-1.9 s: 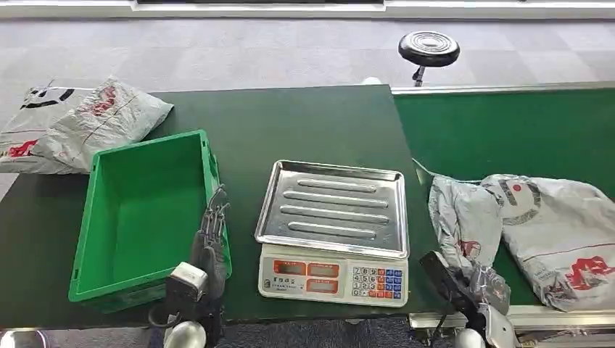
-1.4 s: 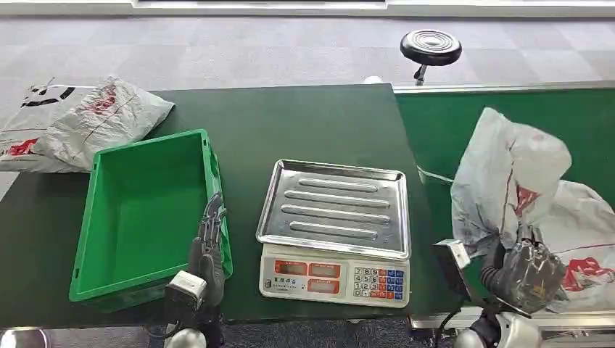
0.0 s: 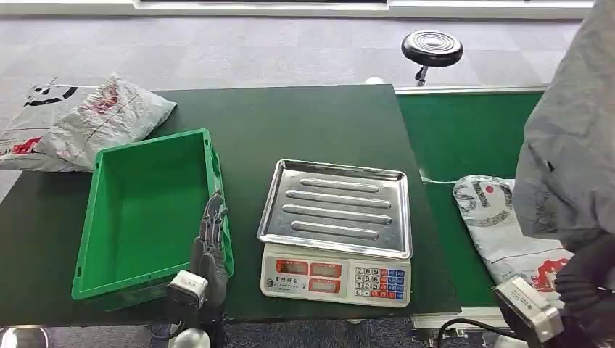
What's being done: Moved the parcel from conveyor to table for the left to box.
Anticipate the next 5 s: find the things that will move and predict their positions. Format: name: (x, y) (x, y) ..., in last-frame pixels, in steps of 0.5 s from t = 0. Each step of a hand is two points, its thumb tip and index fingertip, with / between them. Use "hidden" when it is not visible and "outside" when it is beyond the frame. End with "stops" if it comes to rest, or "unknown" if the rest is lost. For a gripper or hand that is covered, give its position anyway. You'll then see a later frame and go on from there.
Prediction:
small grey parcel with red print: (581, 135) (436, 169) (348, 190) (342, 196) (348, 208) (352, 217) stops
large grey parcel with logo: (538, 243) (532, 244) (526, 244) (518, 244) (512, 244) (508, 244) stops
left robot hand: (208, 255)/(220, 193) (220, 250)/(234, 189) (227, 247)/(244, 186) (226, 248)/(239, 185) (222, 250)/(224, 178) (220, 251)/(223, 177) (217, 252)/(227, 180) (261, 254)/(248, 174) (305, 256)/(270, 169) (306, 252)/(273, 169) (329, 261)/(325, 187)
right robot hand: (580, 244)/(611, 226) (455, 233)/(477, 216) (378, 228)/(395, 211) (369, 228)/(396, 196) (373, 234)/(430, 183) (377, 240)/(437, 185) (392, 243)/(456, 195) (440, 248)/(522, 214) (488, 253)/(588, 234) (491, 254)/(592, 235) (474, 245)/(565, 218)

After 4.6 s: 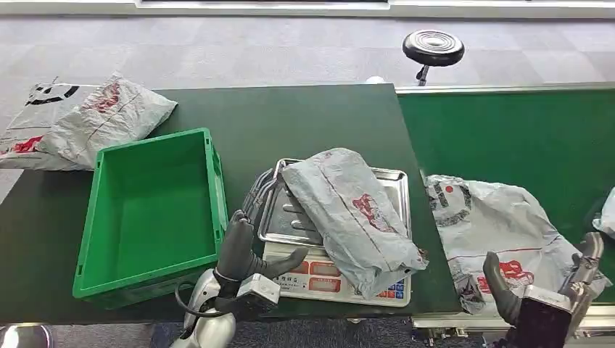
small grey parcel with red print: (352, 219) (352, 219) (352, 219) (351, 219) (344, 219) (330, 215) (324, 203) (309, 177) (279, 166) (235, 160) (192, 165)
left robot hand: (306, 251)/(273, 169) (334, 263)/(338, 191) (339, 269)/(349, 201) (336, 268)/(348, 211) (333, 257)/(343, 233) (333, 249)/(340, 227) (329, 229)/(335, 209) (307, 201)/(310, 177) (275, 187)/(272, 161) (235, 172)/(226, 147) (192, 177)/(177, 154)
right robot hand: (491, 254)/(592, 236) (470, 242)/(558, 213) (461, 239)/(549, 211) (459, 240)/(547, 211) (457, 240)/(543, 211) (457, 241)/(543, 213) (457, 247)/(543, 218) (463, 251)/(551, 225) (465, 255)/(554, 229) (469, 260)/(559, 234) (477, 263)/(571, 237)

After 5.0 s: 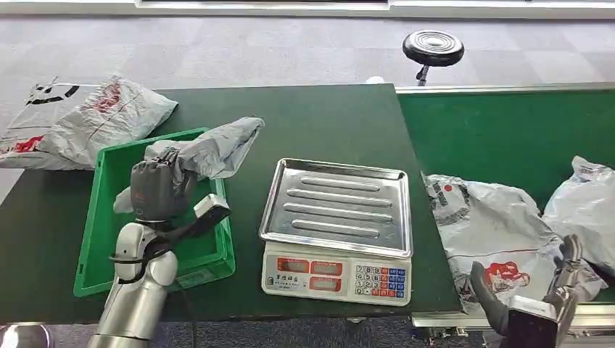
small grey parcel with red print: (192, 165) (171, 190) (175, 195) (176, 195) (190, 203) stops
left robot hand: (192, 177)/(177, 154) (174, 195)/(159, 168) (183, 205)/(146, 150) (183, 210)/(148, 151) (170, 217)/(125, 165) (164, 222)/(125, 168) (157, 226)/(124, 170) (151, 231)/(124, 173) stops
right robot hand: (477, 263)/(571, 237) (480, 264)/(577, 237) (480, 264)/(578, 237) (480, 264)/(578, 237) (489, 259)/(554, 215) (485, 264)/(537, 221) (481, 270)/(520, 228) (478, 275)/(503, 234) stops

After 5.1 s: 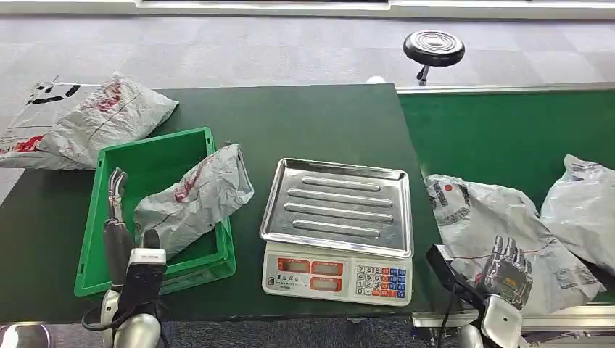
large grey parcel with logo: (504, 244) (496, 244) (492, 245) (489, 245) (486, 247) (491, 248) (494, 249) (494, 249) (484, 231) (468, 202) (439, 178)
white parcel with black logo: (596, 214) (585, 212) (582, 214) (578, 215) (577, 217) (583, 220) (584, 221) (584, 221) (584, 225) (583, 231) (580, 236)
left robot hand: (151, 231)/(124, 173) (185, 230)/(171, 173) (189, 230)/(176, 173) (193, 230)/(182, 174) (195, 229)/(183, 173) (197, 235)/(183, 176) stops
right robot hand: (475, 277)/(499, 237) (462, 282)/(483, 250) (460, 280)/(478, 258) (458, 279)/(473, 266) (457, 277)/(471, 267) (460, 271)/(475, 260) (461, 268)/(478, 255) (461, 267)/(479, 254) (468, 253)/(489, 239) (480, 230)/(506, 215) (471, 208)/(499, 192)

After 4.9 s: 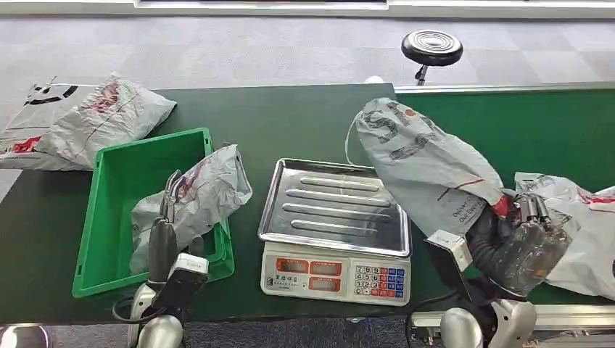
large grey parcel with logo: (455, 178) (373, 179) (346, 189) (332, 197) (331, 204) (331, 205) (331, 205) (331, 207) (332, 209) (336, 206) (338, 200)
white parcel with black logo: (582, 236) (573, 237) (565, 238) (557, 238) (549, 239) (542, 239) (535, 239) (527, 240) (521, 240) (515, 241) (509, 241)
left robot hand: (199, 238)/(184, 176) (203, 234)/(190, 173) (207, 228)/(194, 169) (201, 231)/(190, 172) (192, 234)/(180, 171) (242, 238)/(237, 170) (296, 239)/(282, 166) (315, 256)/(328, 184) (327, 257)/(344, 200) (335, 253)/(351, 227) (336, 249)/(351, 231)
right robot hand: (489, 211)/(520, 196) (400, 196)/(415, 175) (359, 206)/(373, 183) (332, 226)/(354, 171) (336, 233)/(376, 172) (345, 237)/(400, 174) (355, 238)/(408, 177) (356, 240)/(407, 177) (356, 242)/(407, 181) (361, 248)/(413, 188) (368, 254)/(421, 191)

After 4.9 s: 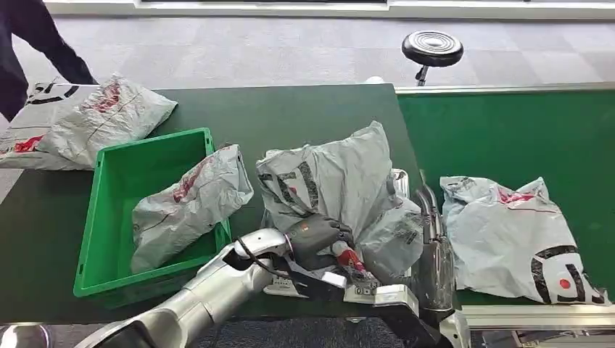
small grey parcel with red print: (188, 205) (188, 205) (188, 205) (188, 205) (188, 205) (183, 208) (178, 214) stops
large grey parcel with logo: (339, 203) (332, 190) (322, 146) (290, 132) (267, 138) (183, 154) (143, 177) (133, 190) (138, 191) stops
left robot hand: (336, 254)/(351, 237) (334, 232)/(351, 211) (320, 197)/(337, 173) (296, 186)/(311, 159) (280, 187)/(293, 159) (216, 187)/(217, 158) (181, 203)/(176, 174) (170, 215)/(165, 186) (183, 220)/(163, 174) (186, 221)/(160, 163) (166, 217)/(152, 160)
right robot hand: (367, 255)/(419, 190) (371, 250)/(429, 192) (379, 250)/(434, 193) (383, 249)/(443, 193) (386, 251)/(445, 195) (392, 258)/(448, 203) (395, 262)/(453, 208) (397, 261)/(456, 207) (410, 256)/(466, 203) (421, 251)/(473, 200) (426, 248)/(473, 198)

